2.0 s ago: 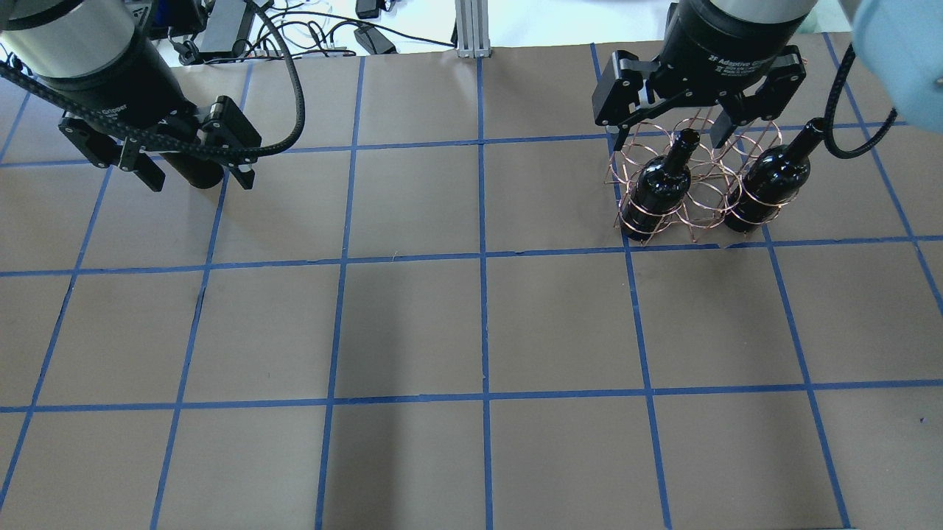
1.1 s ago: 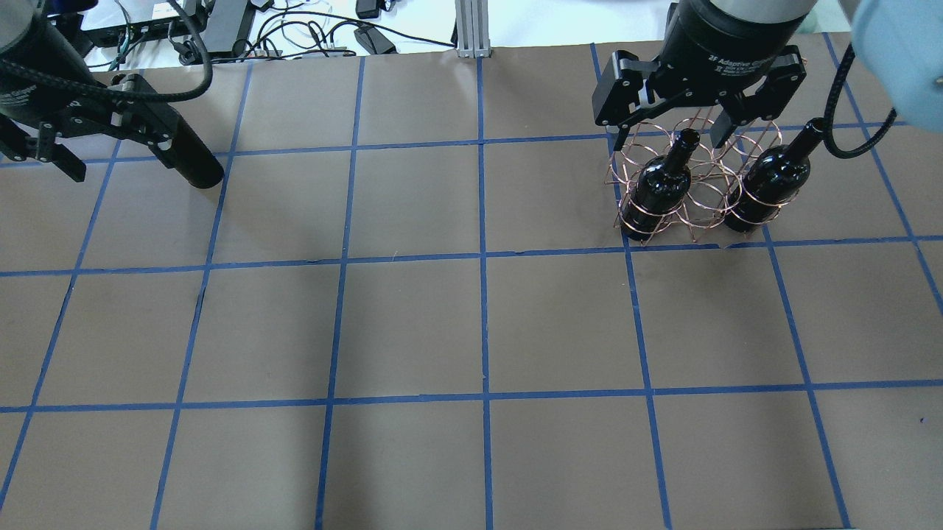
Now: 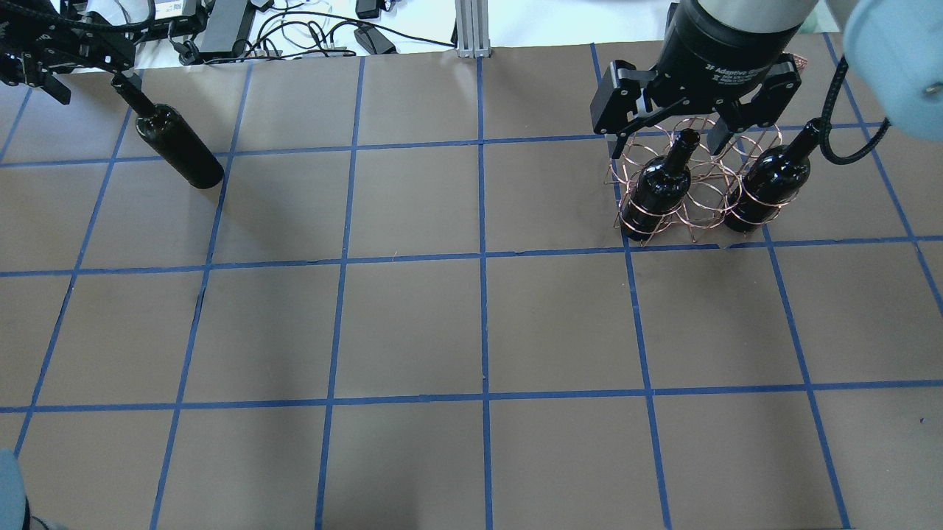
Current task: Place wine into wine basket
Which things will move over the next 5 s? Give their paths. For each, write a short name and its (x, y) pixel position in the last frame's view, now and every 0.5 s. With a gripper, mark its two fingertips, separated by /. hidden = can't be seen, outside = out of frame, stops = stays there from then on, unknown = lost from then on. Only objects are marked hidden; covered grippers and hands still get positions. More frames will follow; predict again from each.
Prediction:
dark wine bottle: (174, 140) (174, 140) (174, 140) (174, 140) (174, 140) (174, 139) (180, 134) (245, 130) (352, 157) (420, 199) (443, 230)
robot's left gripper: (70, 99)/(136, 89) (85, 97)/(142, 89) (98, 93)/(152, 87) (111, 99)/(159, 93) (125, 105)/(153, 101) (132, 108)/(151, 106) (131, 100)/(150, 98) (200, 87)/(220, 84) (323, 121)/(343, 118) (403, 173)/(423, 170) (421, 200)/(443, 198)

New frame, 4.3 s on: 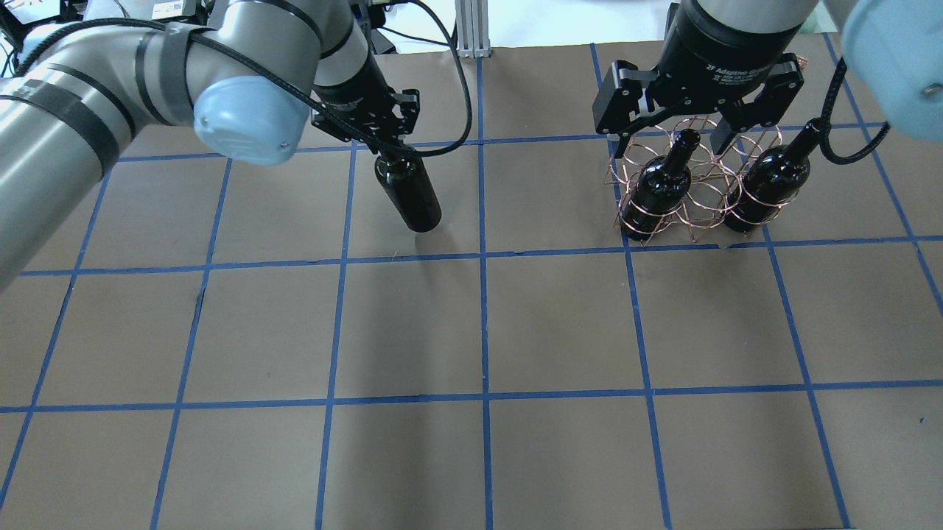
dark wine bottle: (405, 183) (441, 225) (445, 240) stops
robot's left gripper: (380, 150)/(400, 147) (419, 193)/(441, 191) (423, 206)/(444, 204) (414, 200)/(454, 196) (364, 134)/(434, 123) (202, 94)/(274, 73) (139, 125)/(208, 97) (117, 143)/(192, 125) (102, 150)/(181, 133) (95, 155)/(175, 139) (97, 158)/(178, 142)
robot's right gripper: (622, 149)/(712, 146) (621, 149)/(712, 146) (621, 150)/(712, 146) (621, 150)/(711, 146) (614, 122)/(704, 119) (562, 104)/(646, 106) (454, 141)/(527, 142) (422, 172)/(486, 175) (424, 204)/(482, 206) (430, 213)/(479, 214) (440, 210)/(462, 211)

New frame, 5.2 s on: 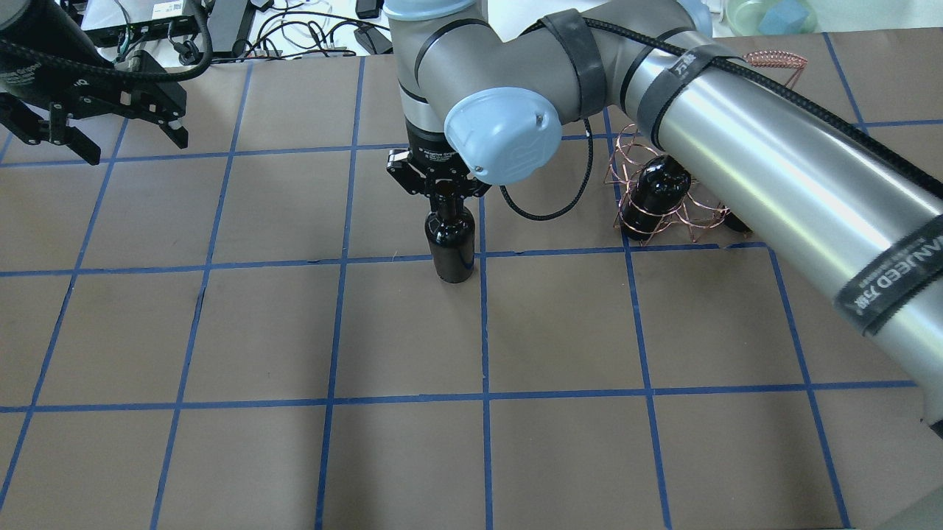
dark wine bottle: (449, 237) (513, 238) (646, 266) (757, 250) (757, 203) (748, 155) (737, 150) (724, 164) (711, 178) stops
robot's left gripper: (103, 159)/(184, 143) (167, 157)/(247, 145) (204, 162)/(284, 153) (208, 166)/(288, 156) (206, 166)/(287, 157) (204, 166)/(285, 157) (203, 166)/(284, 157) (203, 165)/(284, 157) (204, 165)/(284, 157) (204, 165)/(284, 157) (193, 164)/(275, 158)
robot's right gripper: (442, 205)/(464, 206) (501, 197)/(525, 197) (649, 224)/(673, 220) (780, 208)/(804, 203) (793, 127)/(820, 124) (778, 88)/(804, 85) (765, 90)/(789, 86) (743, 111)/(765, 108) (719, 123)/(741, 119) (718, 102)/(787, 88) (742, 107)/(826, 90)

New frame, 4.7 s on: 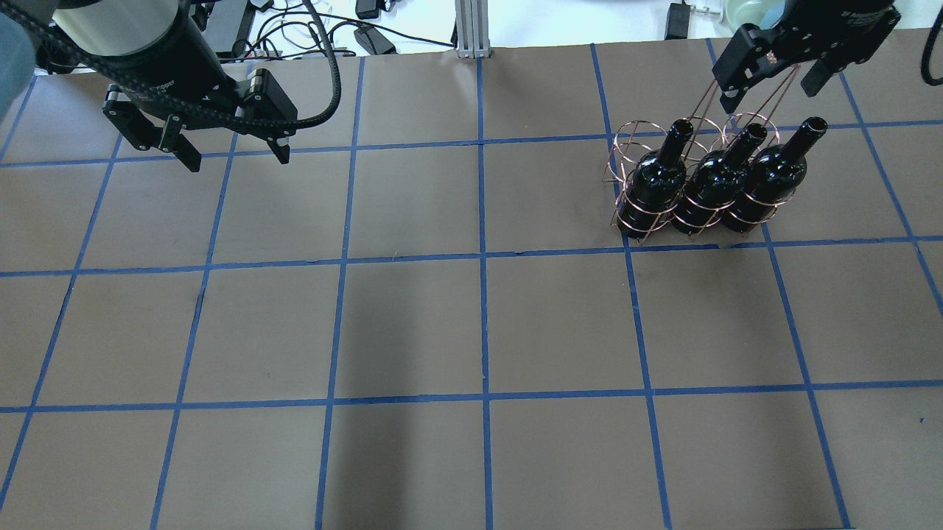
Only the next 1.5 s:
robot's right gripper: (732, 102)/(809, 86) (730, 107)/(818, 93) (641, 133)/(727, 121) (637, 146)/(720, 134)

